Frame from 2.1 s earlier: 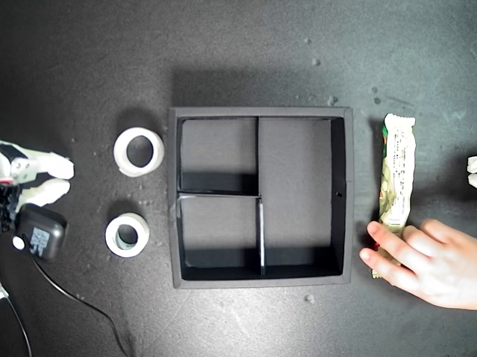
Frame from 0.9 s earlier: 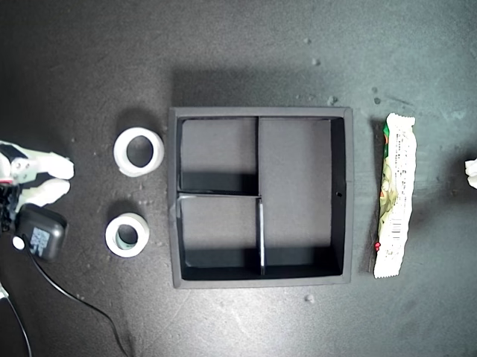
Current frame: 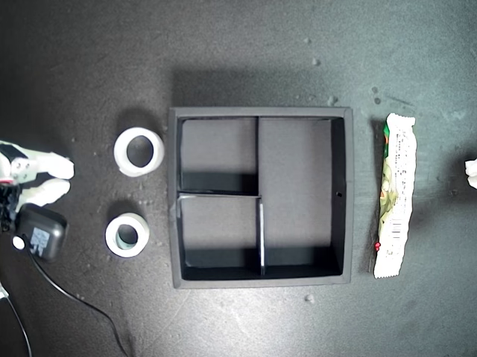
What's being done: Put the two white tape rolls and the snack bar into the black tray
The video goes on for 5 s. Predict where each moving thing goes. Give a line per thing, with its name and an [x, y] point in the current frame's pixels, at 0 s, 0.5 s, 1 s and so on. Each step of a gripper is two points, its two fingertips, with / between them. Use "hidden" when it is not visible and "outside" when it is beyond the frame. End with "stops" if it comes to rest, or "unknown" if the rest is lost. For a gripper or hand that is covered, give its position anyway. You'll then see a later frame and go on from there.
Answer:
large white tape roll: [139, 152] [139, 152] [139, 152] [139, 152] [139, 152] [139, 152] [139, 152] [133, 144] [124, 141] [162, 164] [199, 162]
wrapped snack bar: [396, 196] [396, 196] [396, 196] [396, 196] [396, 196] [396, 196] [396, 196] [396, 196] [397, 196] [393, 205] [357, 247]
left gripper: [72, 172]/[69, 185] [71, 171]/[69, 185] [79, 168]/[74, 185] [86, 166]/[80, 184] [114, 156]/[92, 187] [141, 162]/[108, 190] [148, 152]/[116, 172] [139, 142]/[119, 157] [128, 145]/[113, 159] [167, 167]/[151, 184] [206, 165]/[188, 181]
right gripper: [466, 169]/[469, 180] [467, 165]/[469, 177] [464, 151]/[468, 157] [460, 137]/[467, 136] [420, 178]/[424, 185] [412, 210]/[417, 216] [410, 220]/[419, 225] [399, 222]/[419, 227] [377, 205]/[412, 214] [368, 211]/[402, 218] [329, 260]/[370, 262]

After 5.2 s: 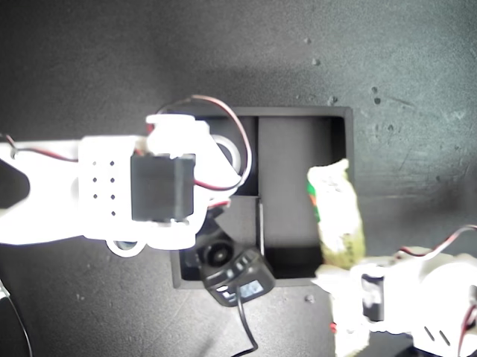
small white tape roll: [127, 235] [127, 235] [127, 235] [127, 235] [127, 235] [127, 235] [134, 242] [141, 249] [159, 251] [184, 250] [204, 249]
wrapped snack bar: [342, 263] [324, 244] [306, 225] [288, 205] stops
left gripper: [221, 164]/[203, 179] [187, 192]/[163, 211] [153, 220]/[124, 243] [119, 248]/[84, 275] [127, 245]/[99, 266] [136, 242]/[113, 257] [140, 248]/[121, 262] [144, 254]/[129, 267] [170, 254]/[149, 269] [209, 251]/[177, 269] [203, 227]/[167, 250]
right gripper: [313, 280]/[358, 279] [363, 235]/[395, 239] [413, 191]/[431, 199] [464, 147]/[468, 158] [464, 162]/[467, 174] [464, 177]/[467, 190] [465, 167]/[467, 181] [465, 158]/[468, 172] [464, 154]/[466, 167] [462, 154]/[463, 166] [461, 153]/[462, 165]

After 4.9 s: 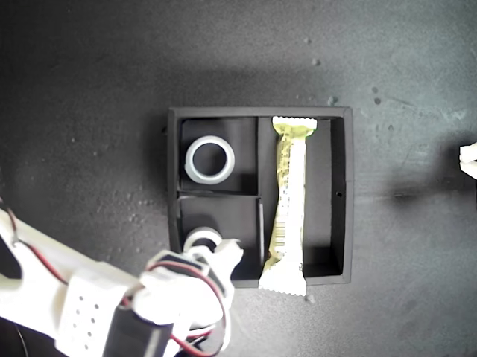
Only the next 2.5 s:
left gripper: [241, 249]/[199, 269] [97, 172]/[79, 195] [55, 158]/[50, 173] [63, 161]/[60, 175] [67, 163]/[65, 177] [71, 165]/[69, 178]
right gripper: [460, 154]/[461, 165] [466, 150]/[467, 166] [470, 151]/[470, 171] [467, 157]/[468, 177] stops

